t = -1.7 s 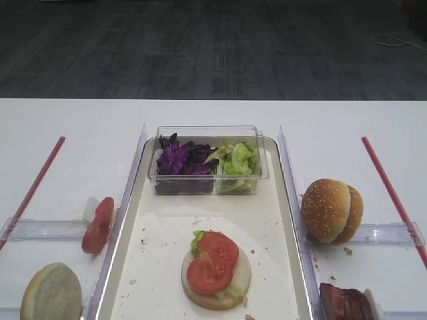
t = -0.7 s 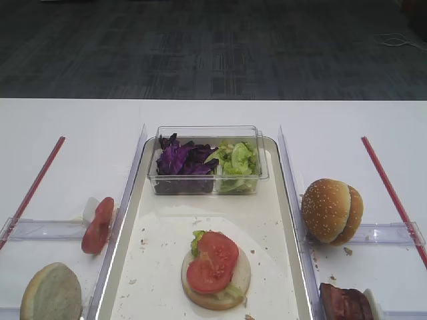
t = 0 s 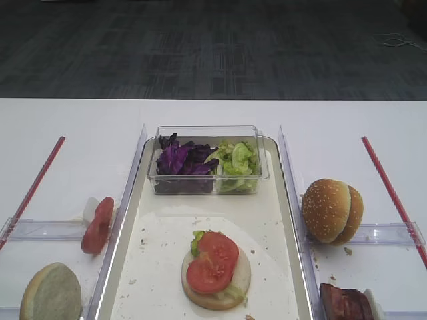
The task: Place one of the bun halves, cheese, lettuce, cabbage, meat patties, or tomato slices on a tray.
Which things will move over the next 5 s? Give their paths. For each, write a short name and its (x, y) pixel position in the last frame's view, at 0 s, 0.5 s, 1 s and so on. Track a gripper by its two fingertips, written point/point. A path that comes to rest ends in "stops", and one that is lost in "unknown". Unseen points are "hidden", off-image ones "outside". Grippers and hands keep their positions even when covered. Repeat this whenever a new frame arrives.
robot's left gripper: outside outside outside/(7, 150) (3, 128)/(37, 128) (32, 112)/(63, 112) (46, 117)/(75, 117) (48, 122)/(77, 122) (64, 123)/(92, 125) (109, 125)/(136, 126) (146, 127)/(172, 128) (176, 144)/(201, 146)

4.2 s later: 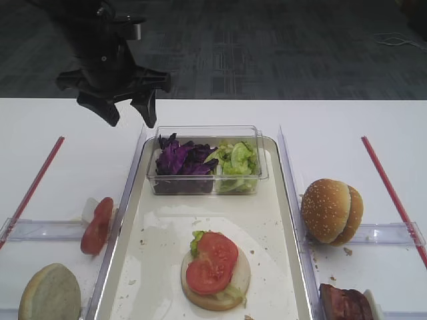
purple cabbage leaf: (177, 157) (177, 157) (177, 157) (177, 157) (177, 159) (180, 156) (188, 145) (196, 134) (204, 123) (206, 137) (217, 167)
robot's left gripper: (124, 124)/(151, 125) (163, 131)/(189, 132) (178, 152)/(201, 154) (179, 163)/(202, 165) (183, 163)/(196, 165) (188, 163)/(188, 163) (197, 138)/(197, 138) (198, 127)/(198, 127) (212, 115)/(212, 115) (215, 132)/(215, 132) (228, 165)/(228, 165)

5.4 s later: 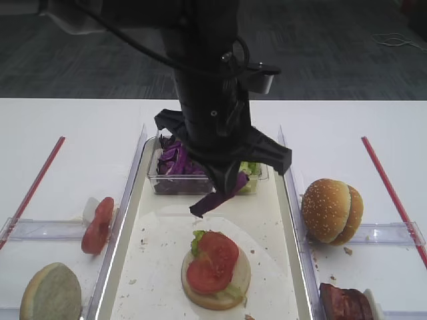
purple cabbage leaf: (220, 195) (205, 241) (208, 248) (211, 249) (210, 253) (210, 253) (208, 254) (211, 264) (214, 269) stops
robot's left gripper: (232, 193)/(232, 194) (221, 240)/(221, 240) (222, 247)/(222, 247) (222, 252)/(222, 252) (221, 253)/(221, 253) (221, 253)/(221, 253) (220, 253)/(222, 254) (216, 253)/(223, 258) (206, 247)/(234, 264) (205, 236)/(235, 254) (226, 169)/(258, 183)

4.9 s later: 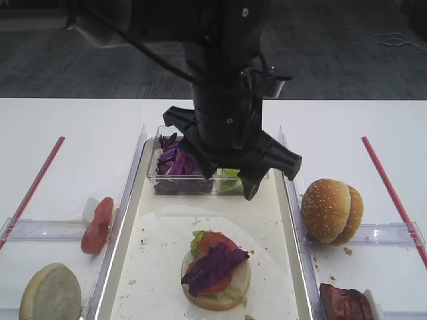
robot's left gripper: (220, 181)/(251, 196) (231, 145)/(264, 157) (193, 121)/(224, 129) (114, 91)/(143, 94) (38, 79)/(68, 79) (23, 76)/(52, 76) outside/(30, 67) outside outside outside outside

